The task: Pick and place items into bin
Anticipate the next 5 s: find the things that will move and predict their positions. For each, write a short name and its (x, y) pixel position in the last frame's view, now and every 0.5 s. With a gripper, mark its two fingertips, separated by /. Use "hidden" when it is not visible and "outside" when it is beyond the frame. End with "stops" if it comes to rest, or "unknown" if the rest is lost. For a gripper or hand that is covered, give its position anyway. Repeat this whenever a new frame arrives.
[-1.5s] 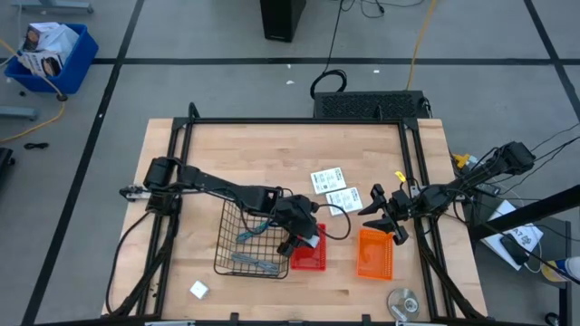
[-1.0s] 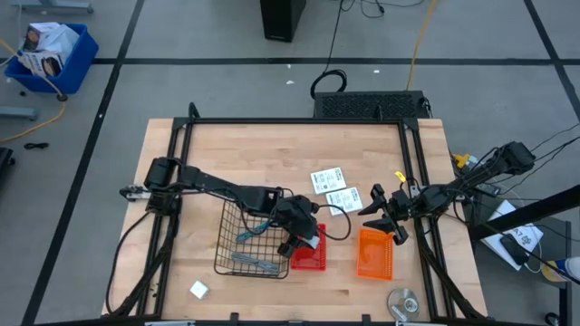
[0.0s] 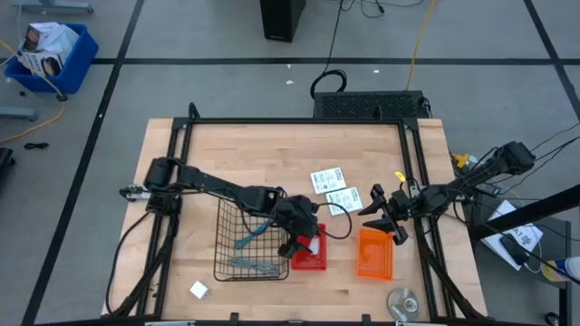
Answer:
robot's left gripper: (321, 237)/(312, 253) (285, 248)/(274, 267) (216, 280)/(198, 287) (201, 284)/(186, 279) (216, 289)/(198, 299) (212, 285)/(192, 305) (205, 288)/(190, 305) (204, 288)/(193, 302) (206, 286)/(195, 299) stops

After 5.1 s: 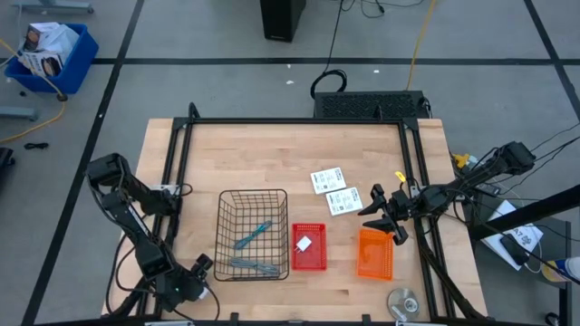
white USB charger: (200, 291) (201, 291) (201, 291) (200, 291) (200, 292) (199, 292) (197, 294) (196, 297) (203, 287) (224, 269) (245, 258)
robot's left gripper: (208, 288)/(200, 297) (207, 293)/(198, 302) (205, 296)/(201, 300) (208, 288)/(196, 300) (210, 290)/(198, 302) (209, 292)/(200, 301) (208, 294)/(199, 303) (203, 299)/(194, 308) (210, 285)/(202, 297) (231, 263)/(224, 277) (247, 252)/(241, 265)

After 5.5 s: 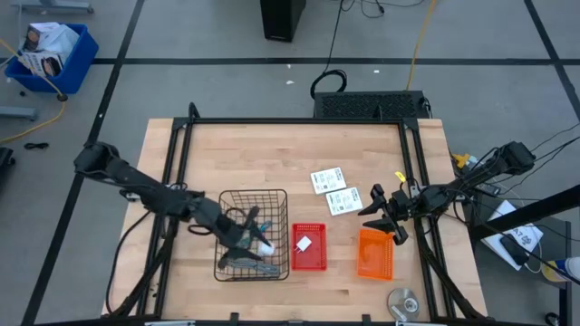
white USB charger: (266, 248) (272, 253) (273, 258) (273, 258) (273, 258) (272, 256) (270, 257) (269, 255) (269, 251) (278, 245) (289, 240)
robot's left gripper: (273, 247)/(265, 260) (271, 253)/(269, 256) (267, 235)/(259, 250) (272, 238)/(260, 259) (278, 241)/(268, 262) (279, 244)/(270, 264) (275, 253)/(270, 263) (275, 250)/(270, 261) (274, 248)/(269, 258) (283, 239)/(279, 250) (293, 234)/(288, 246)

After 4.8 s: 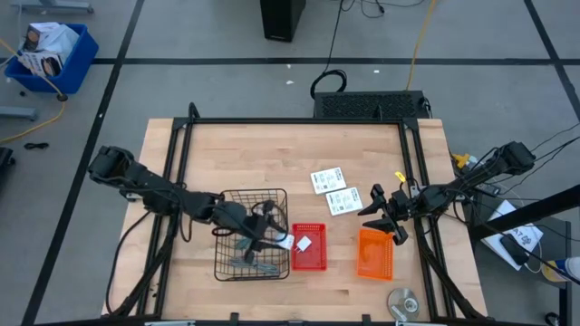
white USB charger: (285, 241) (299, 243) (310, 254) stops
robot's left gripper: (290, 235)/(285, 247) (305, 239)/(299, 251) (318, 248)/(312, 259) (317, 249)/(311, 260) (306, 247)/(303, 255) (279, 239)/(279, 243) (282, 224)/(282, 225) (283, 194)/(284, 195) (257, 204)/(257, 205) (240, 203)/(240, 205) (239, 196)/(239, 198)
robot's right gripper: (363, 224)/(359, 215) (363, 224)/(359, 215) (363, 224)/(359, 215) (363, 224)/(359, 215) (363, 224)/(359, 215) (363, 224)/(359, 215) (363, 224)/(359, 215) (363, 224)/(359, 215) (364, 222)/(359, 214) (362, 200)/(359, 193) (349, 200)/(349, 191)

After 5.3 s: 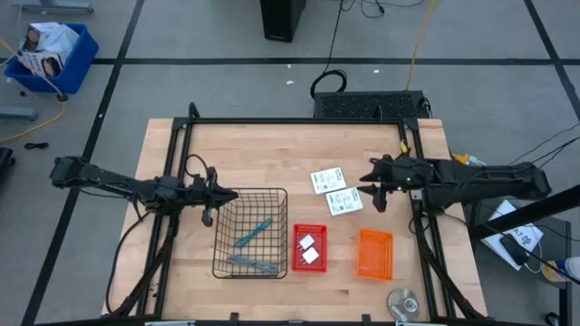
robot's right gripper: (357, 188)/(359, 181) (352, 191)/(354, 184) (350, 192)/(350, 185) (353, 193)/(353, 186) (351, 192)/(351, 185) (349, 190)/(348, 182) (355, 204)/(354, 197) (347, 199)/(346, 191) (346, 202)/(345, 195) stops

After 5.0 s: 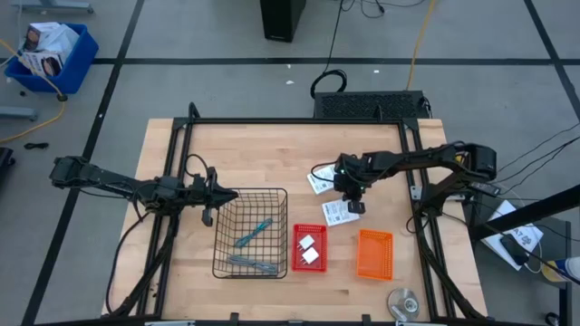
flat white labelled box: (341, 212) (341, 208) (341, 208) (341, 208) (340, 209) (339, 210) (334, 212) (333, 214) (331, 215) (329, 215) (324, 216)
robot's right gripper: (345, 198)/(345, 198) (343, 195)/(343, 195) (344, 204)/(346, 194) (343, 215)/(346, 196) (344, 220)/(347, 199) (344, 220)/(347, 199) (338, 222)/(342, 202) (338, 225)/(342, 205) (333, 228)/(336, 208) (334, 221)/(339, 200) (339, 227)/(343, 207)

